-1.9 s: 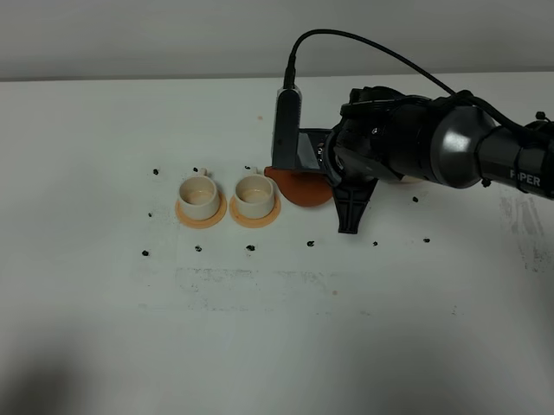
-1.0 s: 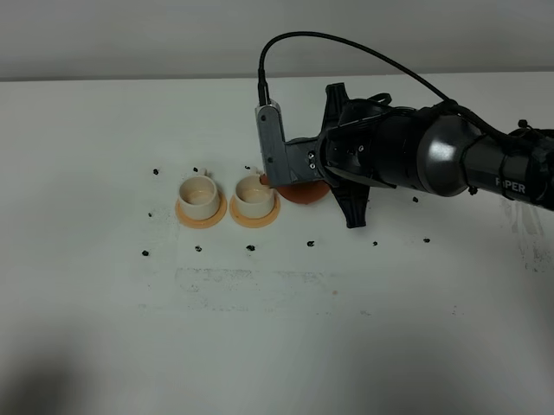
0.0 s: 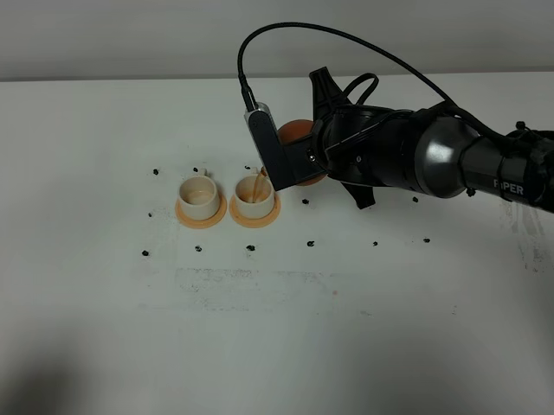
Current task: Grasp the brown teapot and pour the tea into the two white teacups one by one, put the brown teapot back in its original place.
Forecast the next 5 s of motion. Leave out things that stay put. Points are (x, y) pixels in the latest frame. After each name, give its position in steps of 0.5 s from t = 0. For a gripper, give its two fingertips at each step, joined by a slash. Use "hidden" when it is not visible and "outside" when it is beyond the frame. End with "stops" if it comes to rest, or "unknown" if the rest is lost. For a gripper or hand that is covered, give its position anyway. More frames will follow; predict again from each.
brown teapot: (301, 154) (300, 151) (295, 152) (291, 156) (291, 157) (291, 154) (286, 151) (286, 152) (292, 160) (304, 147) (294, 196)
black robot gripper: (333, 146)/(331, 137) (331, 142)/(328, 134) (326, 142)/(322, 134) (323, 146)/(319, 139) (322, 147)/(318, 139) (321, 143)/(317, 135) (317, 138)/(311, 131) (316, 139)/(311, 131) (324, 152)/(321, 144) (341, 148)/(341, 138) (330, 212)/(334, 203)

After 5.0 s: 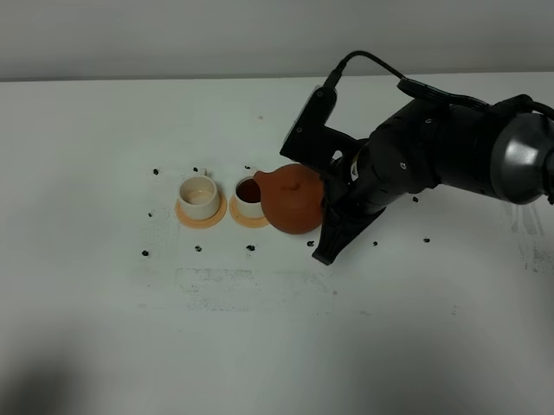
brown teapot: (293, 200) (299, 223) (290, 189) (252, 142) (244, 143) (229, 149) (230, 150) (227, 147) stops
black robot gripper: (329, 217)/(333, 208) (331, 241)/(336, 233) (324, 205)/(328, 196) (290, 151)/(292, 141) (281, 140)/(280, 131) (263, 140)/(260, 131) (261, 139)/(257, 131) (257, 134)/(251, 127) (253, 130)/(246, 123) stops

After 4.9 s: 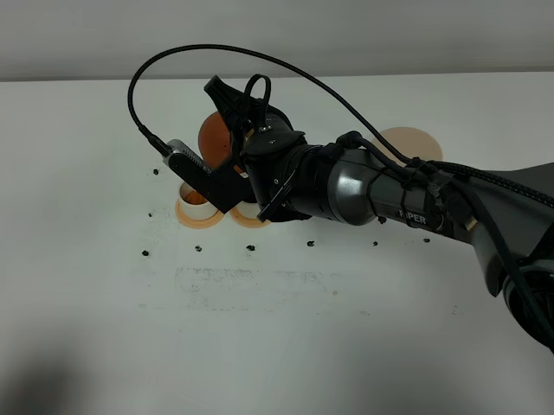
brown teapot: (225, 144) (225, 143) (224, 142) (220, 144) (218, 148) (217, 150) (217, 150) (217, 148) (221, 152) (219, 126) (187, 173)
black robot gripper: (252, 127)/(245, 121) (251, 126)/(244, 119) (250, 124)/(243, 118) (246, 125)/(239, 119) (244, 129)/(237, 123) (242, 131)/(235, 125) (241, 129)/(234, 124) (240, 127)/(232, 122) (245, 132)/(238, 127) (250, 112)/(245, 104) (227, 190)/(230, 180)

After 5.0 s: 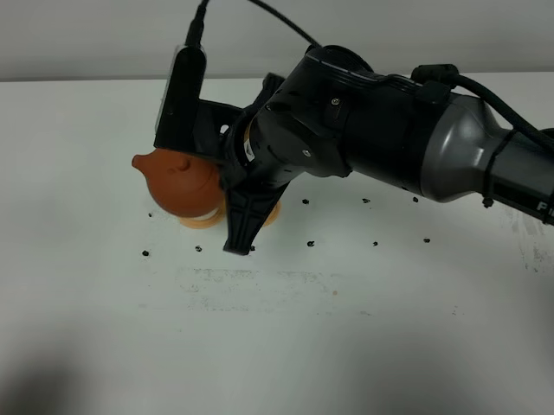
brown teapot: (183, 180) (184, 244) (185, 231) (265, 186) (396, 119) (401, 133) (405, 143) (407, 147) stops
black robot gripper: (224, 200)/(229, 189) (217, 262)/(222, 254) (220, 249)/(225, 240) (294, 210)/(300, 203) (415, 154)/(422, 150) (418, 166)/(425, 161) (419, 175)/(429, 170) (415, 172)/(436, 165) (417, 156)/(445, 148) outside outside

